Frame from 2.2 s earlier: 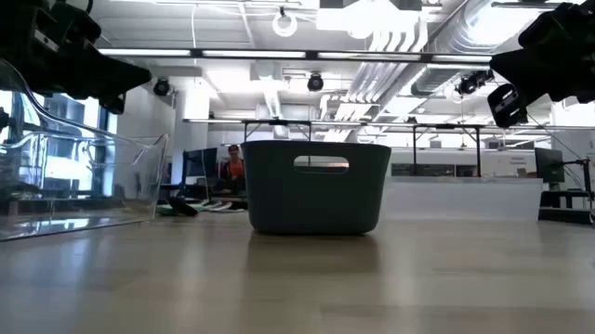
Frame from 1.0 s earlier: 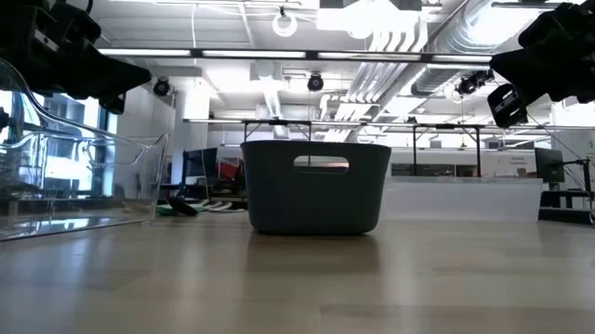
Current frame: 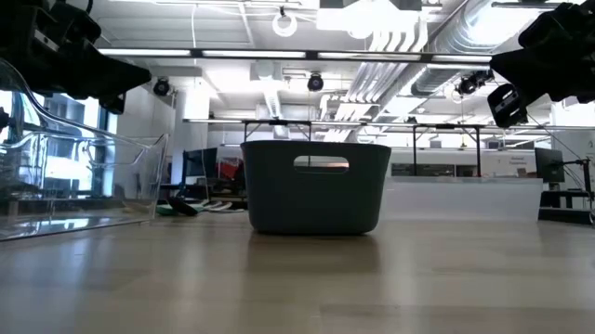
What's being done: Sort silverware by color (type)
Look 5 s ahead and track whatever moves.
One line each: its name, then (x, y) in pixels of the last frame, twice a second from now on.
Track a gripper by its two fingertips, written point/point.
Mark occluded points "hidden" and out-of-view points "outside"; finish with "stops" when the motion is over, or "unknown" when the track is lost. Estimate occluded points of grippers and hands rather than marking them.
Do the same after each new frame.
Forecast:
robot's right gripper: (491, 66)/(491, 66) (491, 66)/(491, 66) (491, 66)/(491, 66) (491, 66)/(491, 66) (491, 66)/(491, 66) outside outside (487, 53)/(487, 53) (592, 114)/(592, 114) outside outside

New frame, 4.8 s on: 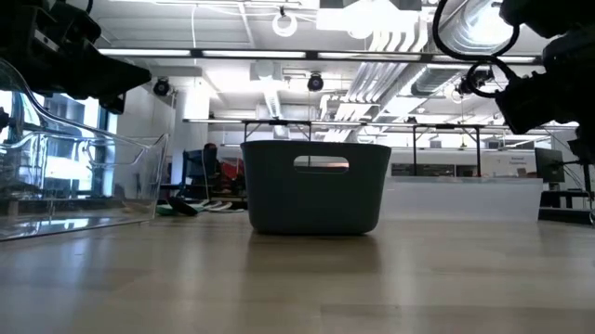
robot's left gripper: (151, 78)/(151, 78) (151, 78)/(151, 78) (151, 78)/(151, 78) (151, 78)/(151, 78) (151, 78)/(151, 78) (151, 78)/(151, 78) (151, 78)/(151, 78) (150, 44)/(150, 44) outside outside (269, 22)/outside
robot's right gripper: outside outside outside outside (420, 32)/(420, 32) (369, 20)/(369, 20) (368, 24)/(368, 24) (368, 24)/(368, 24) (367, 23)/(367, 23) (362, 8)/(362, 8) (362, 13)/(362, 13)

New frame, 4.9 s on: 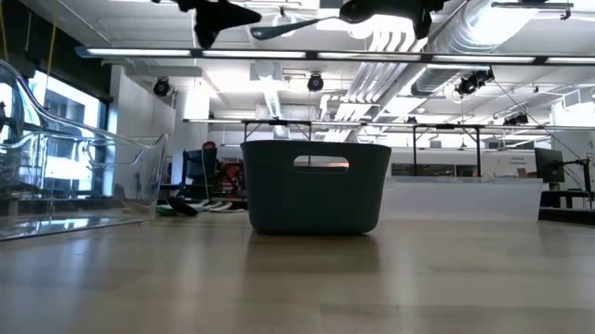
dark spoon with teal handle: (311, 22) (296, 32) (292, 38) (288, 45) (203, 48) (124, 62) (85, 118) (80, 148) (74, 171) (67, 194) (63, 209)
robot's left gripper: (261, 18)/outside (288, 63)/(290, 36) (288, 56)/(288, 53) (277, 62)/(277, 62) (220, 17)/(220, 17) (66, 59)/(66, 59) outside outside outside outside outside
robot's right gripper: (362, 9)/(362, 9) (347, 16)/(347, 17) (348, 17)/(348, 17) (349, 12)/(350, 19) (358, 21)/(364, 37) (359, 24)/(367, 43) (362, 32)/(371, 49) stops

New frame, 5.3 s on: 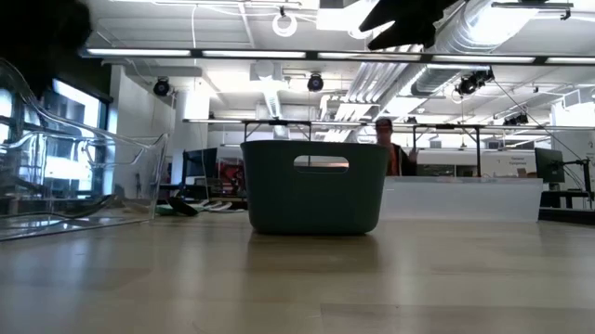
robot's left gripper: (53, 113)/(65, 97) outside outside outside outside (232, 4)/outside outside outside outside (237, 2)/outside (220, 103)/(232, 97)
robot's right gripper: (362, 30)/(369, 47) outside/(349, 2) outside outside outside outside outside outside outside outside outside

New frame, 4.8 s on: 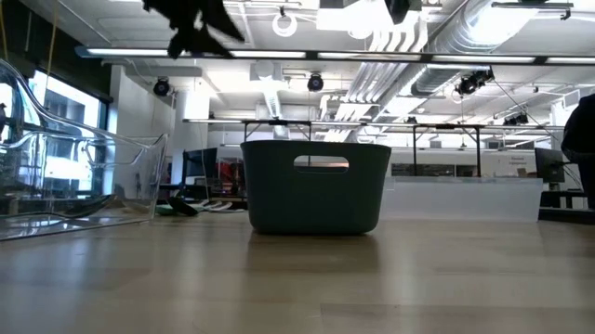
black spoon: (183, 206) (183, 206) (183, 206) (183, 206) (187, 206) (203, 144) (219, 82) (213, 27) (198, 12) (167, 11) hidden
robot's left gripper: (233, 60)/(243, 46) (214, 154)/(226, 153) (201, 195)/(214, 197) (206, 207)/(220, 209) (210, 213)/(217, 214) (216, 213)/(217, 213) (257, 113)/(257, 113) outside outside outside (65, 71)/(65, 71)

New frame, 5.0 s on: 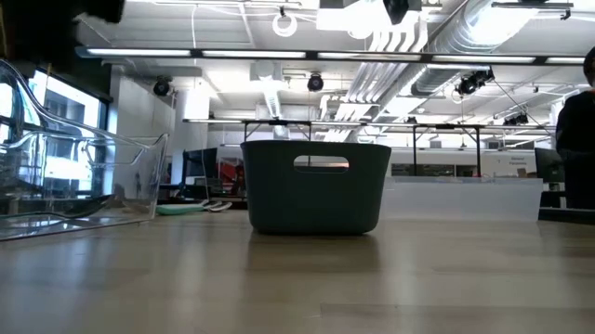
black spoon: hidden hidden (20, 202) (28, 205) (37, 206) stops
robot's left gripper: (65, 71)/(65, 71) (36, 135)/(36, 135) (45, 189)/(45, 189) (22, 213)/(25, 214) (29, 185)/(38, 185) (189, 4)/outside outside outside stops
robot's right gripper: outside outside outside outside outside outside outside outside outside (465, 15)/(465, 15) outside

